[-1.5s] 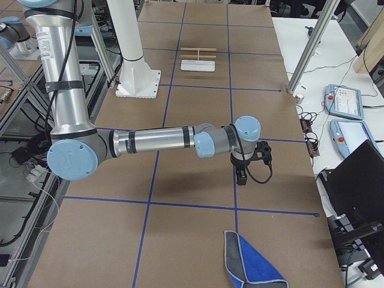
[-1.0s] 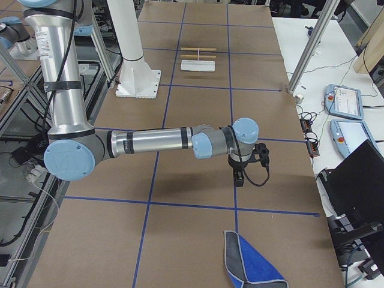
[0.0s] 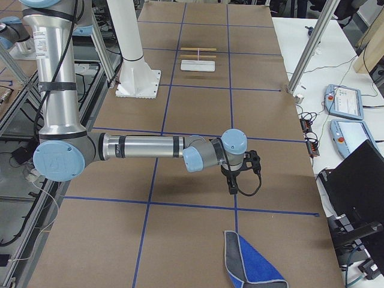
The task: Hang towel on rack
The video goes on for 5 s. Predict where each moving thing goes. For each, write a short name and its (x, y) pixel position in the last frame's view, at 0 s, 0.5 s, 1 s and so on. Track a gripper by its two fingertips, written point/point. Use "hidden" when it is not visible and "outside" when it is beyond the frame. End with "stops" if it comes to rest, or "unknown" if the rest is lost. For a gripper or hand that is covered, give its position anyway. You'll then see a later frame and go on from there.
blue and grey towel: (251, 266) (251, 266) (251, 266) (251, 266) (251, 266) (251, 266) (251, 264) (252, 261) (254, 236) (252, 184) (246, 127)
robot's left gripper: outside/(218, 5) outside/(218, 5) outside/(218, 5) outside/(218, 5) outside/(218, 5) outside/(218, 5) outside/(218, 5) outside/(218, 5) outside/(219, 4) outside/(227, 2) outside/(232, 0)
robot's right gripper: (228, 171)/(232, 190) (227, 185)/(230, 204) (230, 208)/(230, 227) (237, 214)/(235, 232) (239, 219)/(237, 235) (237, 223)/(235, 238) (236, 228)/(234, 239) (237, 233)/(236, 234) (250, 213)/(250, 213) (257, 157)/(257, 157) (249, 103)/(249, 103)

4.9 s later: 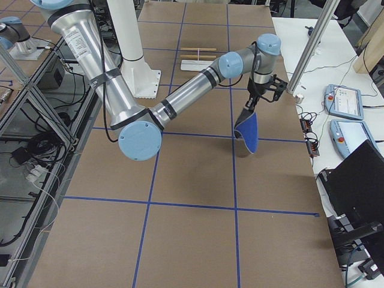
blue and grey towel: (247, 130) (240, 108) (234, 86) (227, 64) (226, 53) (226, 42) (226, 38) (225, 35) (225, 35) (225, 38) (227, 38)
robot's left gripper: outside/(232, 1) outside (230, 10)/(233, 9) (226, 21)/(230, 19) (221, 26)/(228, 24) (218, 31)/(229, 28) (217, 36)/(228, 33) (215, 38)/(227, 35) (216, 35)/(228, 31) (221, 31)/(234, 25) (221, 29)/(235, 23)
robot's right gripper: (250, 108)/(250, 108) (236, 73)/(236, 73) (229, 51)/(229, 51) (228, 38)/(228, 38) (228, 27)/(228, 27) (228, 19)/(228, 19) (226, 13)/(226, 13) (227, 9)/(227, 9) (232, 9)/(232, 10) (231, 13)/(231, 13) (231, 13)/(231, 13)

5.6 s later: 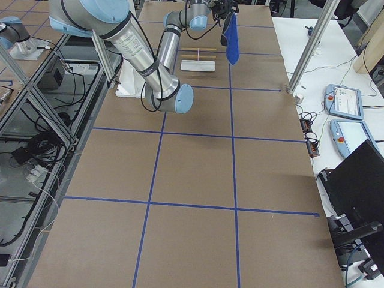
blue and grey towel: (230, 38) (229, 37) (228, 37) (225, 40) (223, 41) (223, 40) (211, 50) (201, 58) (199, 61) stops
robot's left gripper: (220, 28)/(235, 23) (220, 28)/(234, 23) (220, 28)/(234, 23) (225, 29)/(228, 28) (225, 27)/(225, 27) (225, 27)/(225, 27) (212, 31)/(212, 31) (204, 37)/(204, 36) (198, 38)/(198, 38) stops
robot's right gripper: (233, 13)/(233, 13) (233, 12)/(233, 13) (231, 12)/(231, 12) (230, 13)/(229, 13) (229, 14)/(228, 16) (228, 11)/(221, 26) (225, 21)/(218, 37) (228, 42)/(220, 58) (230, 51)/(223, 67) (234, 56)/(227, 71) (237, 59)/(229, 75)

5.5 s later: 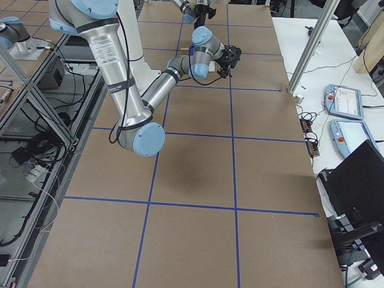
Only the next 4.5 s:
robot's left gripper: (196, 37)/(198, 35) (197, 35)/(202, 31) (214, 21)/(218, 15) (228, 7)/(229, 4) outside/(231, 1) outside/(228, 1) outside/(220, 0) stops
robot's right gripper: (238, 61)/(231, 77) (240, 61)/(233, 77) (243, 72)/(236, 88) (247, 95)/(242, 112) (244, 121)/(241, 140) (239, 160)/(241, 180) (231, 176)/(238, 197) (231, 164)/(238, 184) (230, 159)/(236, 178) (228, 157)/(235, 176)

